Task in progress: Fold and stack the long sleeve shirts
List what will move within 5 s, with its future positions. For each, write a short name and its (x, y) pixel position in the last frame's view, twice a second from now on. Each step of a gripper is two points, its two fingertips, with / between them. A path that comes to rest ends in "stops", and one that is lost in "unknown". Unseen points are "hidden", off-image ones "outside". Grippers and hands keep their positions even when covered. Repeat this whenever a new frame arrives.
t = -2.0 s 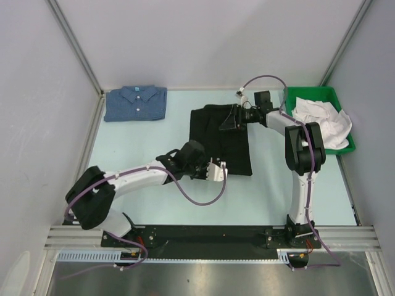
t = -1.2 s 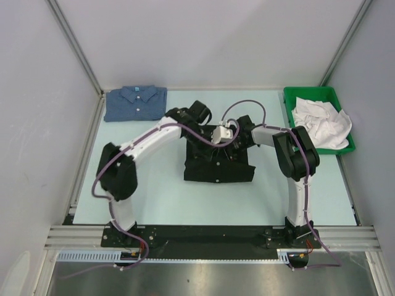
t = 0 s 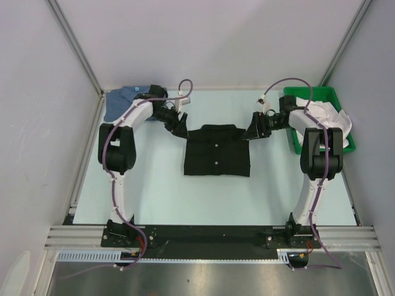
black button-up shirt: (217, 151) (217, 151) (217, 151) (217, 150) (217, 147) (217, 142) (218, 140) (218, 140) (218, 140) (218, 141) (216, 144)
robot's left gripper: (184, 133)/(190, 138) (187, 139)/(192, 142) (189, 141)/(193, 142) (191, 147)/(191, 147) (190, 131)/(190, 131) (191, 124)/(191, 124) (191, 125)/(191, 125) (186, 124)/(190, 124) (183, 152)/(189, 152) (189, 159)/(190, 159) (186, 163)/(186, 163)
robot's right gripper: (242, 138)/(249, 138) (243, 143)/(246, 143) (245, 143)/(245, 143) (245, 143)/(245, 143) (246, 130)/(246, 130) (244, 123)/(244, 123) (243, 121)/(243, 121) (241, 117)/(249, 119) (248, 141)/(256, 145) (245, 154)/(247, 155) (245, 160)/(245, 160)

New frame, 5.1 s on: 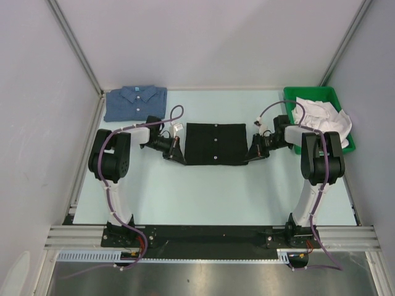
robot's left gripper: (186, 163)/(186, 163) (184, 137)/(192, 145) (196, 138)/(203, 144) (208, 161)/(215, 156) (192, 160)/(198, 155) (211, 151)/(216, 145) (189, 152)/(196, 146) (208, 140)/(216, 134) (191, 138)/(200, 133) (207, 129)/(215, 123) (197, 124)/(206, 121)
robot's right gripper: (245, 160)/(245, 160) (239, 142)/(248, 141) (222, 138)/(230, 137) (217, 154)/(224, 160) (237, 149)/(242, 158) (219, 137)/(222, 148) (236, 137)/(241, 147) (220, 127)/(225, 136) (233, 123)/(239, 133) (224, 121)/(229, 129) (235, 115)/(241, 123)

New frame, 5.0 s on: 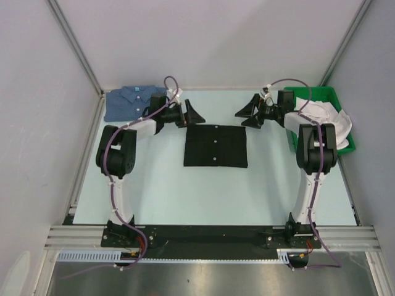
black button-up shirt: (215, 146) (215, 146) (215, 144) (215, 144) (215, 144) (216, 144) (218, 144) (220, 144) (221, 149) (222, 156) (223, 163)
robot's left gripper: (197, 124)/(206, 121) (224, 143)/(232, 139) (220, 142)/(228, 139) (213, 154)/(221, 151) (176, 143)/(186, 142) (174, 154)/(185, 154) (171, 150)/(182, 150) (159, 145)/(170, 142) (154, 144)/(165, 142) (181, 150)/(191, 149) (200, 160)/(206, 156)
robot's right gripper: (235, 115)/(241, 123) (247, 116)/(254, 124) (247, 118)/(255, 126) (241, 130)/(250, 135) (241, 154)/(249, 158) (251, 162)/(251, 162) (255, 139)/(261, 137) (205, 163)/(207, 159) (207, 171)/(207, 171) (239, 198)/(239, 198) (236, 183)/(237, 176)

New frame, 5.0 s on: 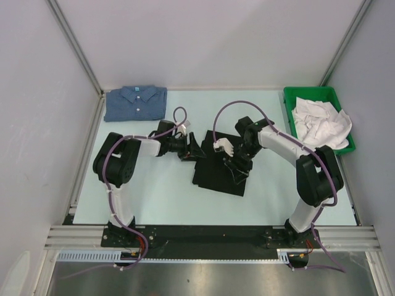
black button-up shirt: (223, 163) (223, 163) (212, 157) (185, 139) (177, 135) (198, 154) (199, 152) (209, 144) (210, 145) (209, 158) (208, 158)
robot's left gripper: (200, 160)/(206, 156) (204, 156)/(208, 154) (201, 154)/(201, 154) (168, 120)/(168, 120) (199, 140)/(199, 140) (219, 155)/(227, 160) (174, 141)/(184, 143) (173, 154)/(180, 155) (185, 146)/(189, 145) (188, 185)/(194, 182) (173, 152)/(179, 152)
robot's right gripper: (236, 183)/(237, 176) (240, 176)/(242, 171) (241, 165)/(246, 161) (235, 157)/(242, 159) (235, 149)/(243, 159) (238, 154)/(245, 167) (217, 153)/(221, 159) (231, 145)/(231, 145) (231, 146)/(231, 146) (227, 144)/(232, 148) (239, 168)/(245, 172)

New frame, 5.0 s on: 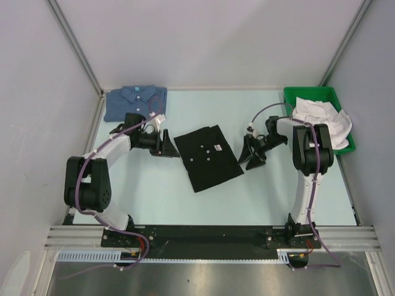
black button-up shirt: (209, 158) (208, 154) (210, 149) (209, 152) (207, 157) stops
robot's left gripper: (174, 156)/(180, 156) (169, 142)/(176, 142) (174, 147)/(180, 147) (185, 178)/(185, 178) (173, 152)/(177, 151) (172, 156)/(178, 155) (176, 152)/(176, 152) (177, 149)/(177, 149) (174, 150)/(178, 149) (173, 149)/(179, 149) (177, 147)/(177, 147)
robot's right gripper: (238, 164)/(246, 169) (244, 150)/(244, 150) (247, 143)/(256, 145) (250, 162)/(257, 166) (246, 159)/(251, 161) (241, 146)/(246, 147) (234, 139)/(239, 140) (236, 138)/(236, 138) (237, 135)/(239, 136) (228, 134)/(233, 135) (233, 135)/(233, 135)

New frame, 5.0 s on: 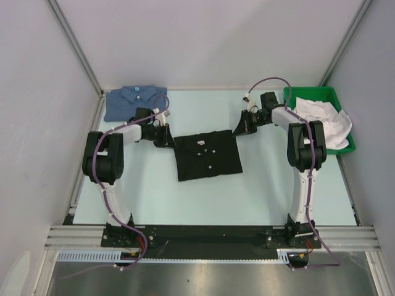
robot's left gripper: (177, 147)/(177, 147) (177, 143)/(177, 143) (185, 149)/(190, 150) (187, 172)/(191, 169) (150, 137)/(162, 135) (137, 153)/(150, 144) (137, 159)/(150, 149) (157, 170)/(166, 158) (179, 158)/(185, 145) (181, 149)/(187, 137) (189, 141)/(189, 141)
robot's right gripper: (233, 135)/(233, 135) (235, 134)/(235, 134) (238, 132)/(246, 133) (228, 155)/(232, 160) (218, 151)/(221, 148) (185, 173)/(186, 166) (182, 181)/(182, 174) (184, 168)/(184, 168) (182, 160)/(182, 160) (178, 155)/(178, 155) (174, 150)/(174, 148)

